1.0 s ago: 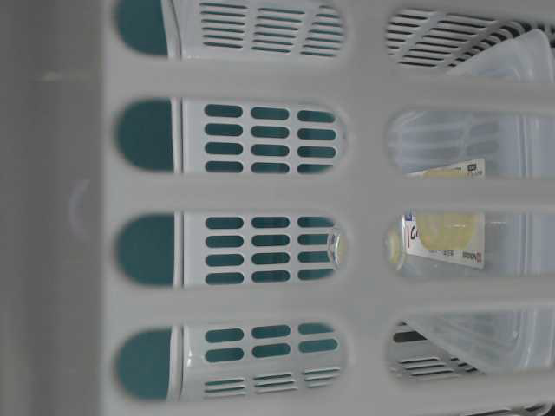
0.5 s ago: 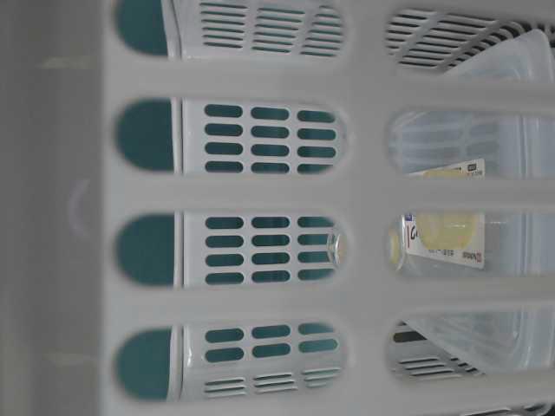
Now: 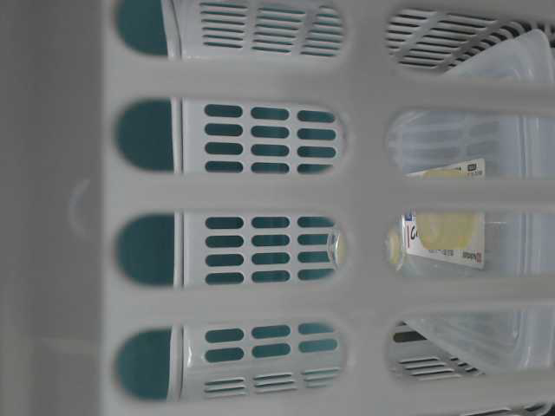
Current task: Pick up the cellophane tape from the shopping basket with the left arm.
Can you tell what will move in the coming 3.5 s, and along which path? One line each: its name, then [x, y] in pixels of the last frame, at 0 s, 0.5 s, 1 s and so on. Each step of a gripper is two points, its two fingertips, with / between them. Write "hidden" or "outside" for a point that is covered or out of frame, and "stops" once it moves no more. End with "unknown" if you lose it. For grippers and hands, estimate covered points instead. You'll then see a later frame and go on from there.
yellowish cellophane tape roll: [446, 210] [446, 210] [446, 210] [446, 210] [446, 210] [445, 212] [351, 221] [94, 217]
black robot gripper: outside [210, 234]/[206, 222] [324, 217]/[299, 193] [419, 211]/[386, 175] [484, 213]/[450, 182] [489, 216]/[467, 199] [458, 218]/[442, 208] outside

